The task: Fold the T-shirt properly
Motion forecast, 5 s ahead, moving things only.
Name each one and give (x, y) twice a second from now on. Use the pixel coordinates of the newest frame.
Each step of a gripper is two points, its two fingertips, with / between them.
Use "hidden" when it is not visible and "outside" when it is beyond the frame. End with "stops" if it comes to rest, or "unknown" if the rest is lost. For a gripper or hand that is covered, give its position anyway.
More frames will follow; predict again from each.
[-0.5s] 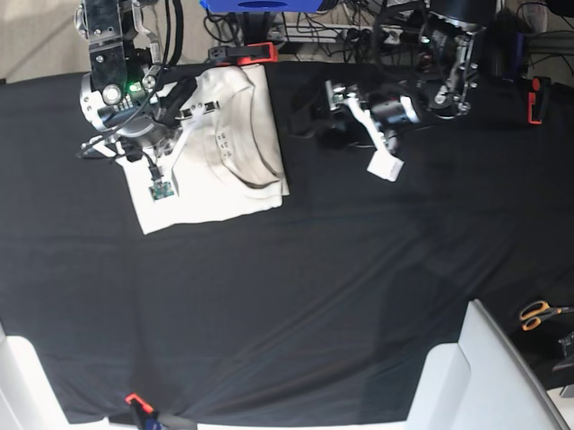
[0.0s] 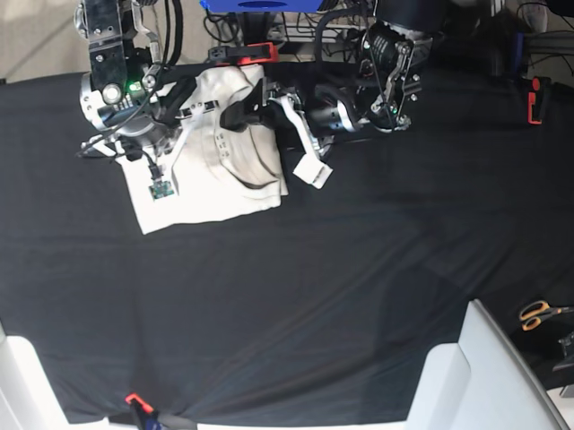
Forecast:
white T-shirt: (203, 150) (201, 151) (200, 152) (238, 149) (263, 171) (245, 181) (217, 177) (200, 176) (203, 181) (206, 187) (205, 191)
robot's left gripper: (266, 140)/(229, 122) (249, 152)/(225, 142) (238, 148)/(234, 146) (295, 156)/(290, 153) (303, 212)/(299, 207) (242, 229)/(240, 222) (212, 215)/(211, 208) (193, 221)/(193, 213) (195, 222)/(195, 214) (205, 256)/(204, 216) (222, 337)/(204, 285)
robot's right gripper: (169, 154)/(164, 155) (163, 154)/(158, 155) (163, 158)/(158, 160) stops

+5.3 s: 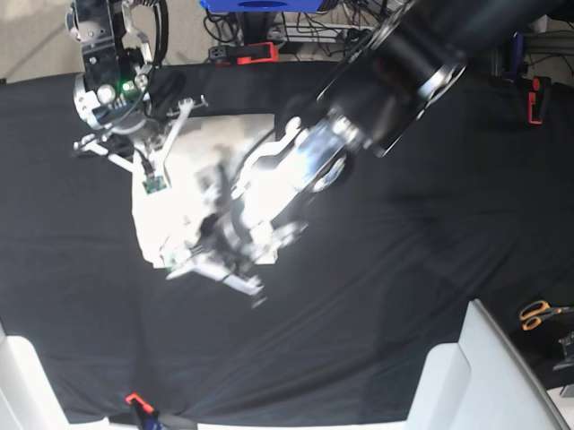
robot's left gripper: (209, 269)/(204, 259) (259, 252)/(259, 252) (276, 224)/(276, 224) (254, 244)/(254, 243) (261, 256)/(261, 256) (233, 235)/(232, 235) (236, 181)/(235, 180) (251, 164)/(251, 164) (259, 208)/(259, 207) (318, 68)/(318, 68) (342, 25)/(342, 24)
robot's right gripper: (159, 151)/(154, 153) (159, 148)/(154, 149) (161, 148)/(155, 150) (160, 149)/(155, 150) (159, 150)/(154, 151) (170, 144)/(165, 146) (178, 146)/(173, 148) (193, 130)/(188, 132) (153, 151)/(148, 154) (112, 70)/(110, 71) (129, 18)/(128, 18)

